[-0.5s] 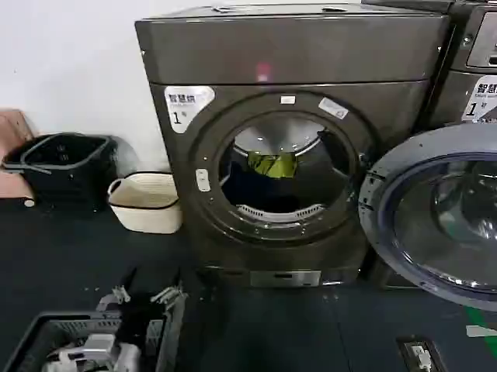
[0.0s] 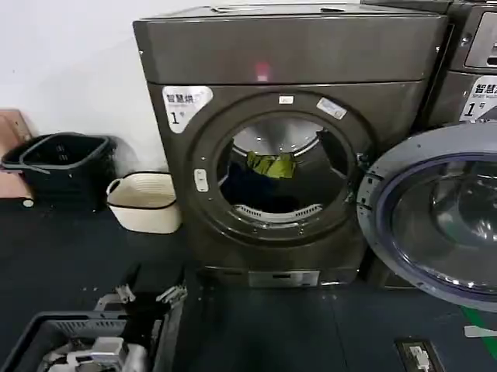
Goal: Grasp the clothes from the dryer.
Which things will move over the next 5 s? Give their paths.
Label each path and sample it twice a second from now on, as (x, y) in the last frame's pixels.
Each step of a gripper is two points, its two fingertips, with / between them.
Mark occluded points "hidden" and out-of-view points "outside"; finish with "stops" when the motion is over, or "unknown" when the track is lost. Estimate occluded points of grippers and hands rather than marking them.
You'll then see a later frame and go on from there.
dark blue garment: (248, 185) (236, 185) (225, 185) (214, 185) (204, 185) (196, 185) (197, 186) (193, 193) (193, 199) stops
robot's left gripper: (150, 257)/(183, 258) (162, 256)/(195, 257) (165, 256)/(198, 257) (167, 253)/(200, 255) (169, 252)/(202, 255) (166, 248)/(199, 251) (166, 247)/(199, 250) (167, 247)/(200, 249) (170, 234)/(201, 236) (182, 187)/(209, 188) (195, 156)/(218, 158)

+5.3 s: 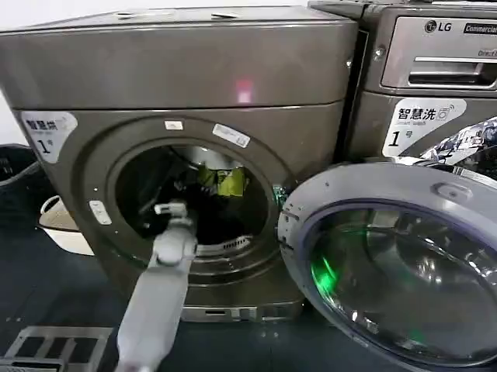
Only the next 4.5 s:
dark blue garment: (193, 202) (193, 202) (193, 202) (193, 202) (193, 202) (197, 203) (223, 206) (216, 199) (210, 193) (203, 186)
robot's left gripper: (215, 159)/(235, 166) (233, 197)/(240, 215) (208, 211)/(209, 231) (204, 225)/(204, 229) (202, 225)/(202, 225) (222, 205)/(222, 205) (235, 176)/(235, 176) (205, 153)/(205, 153) (195, 157)/(195, 157) (192, 158)/(192, 158)

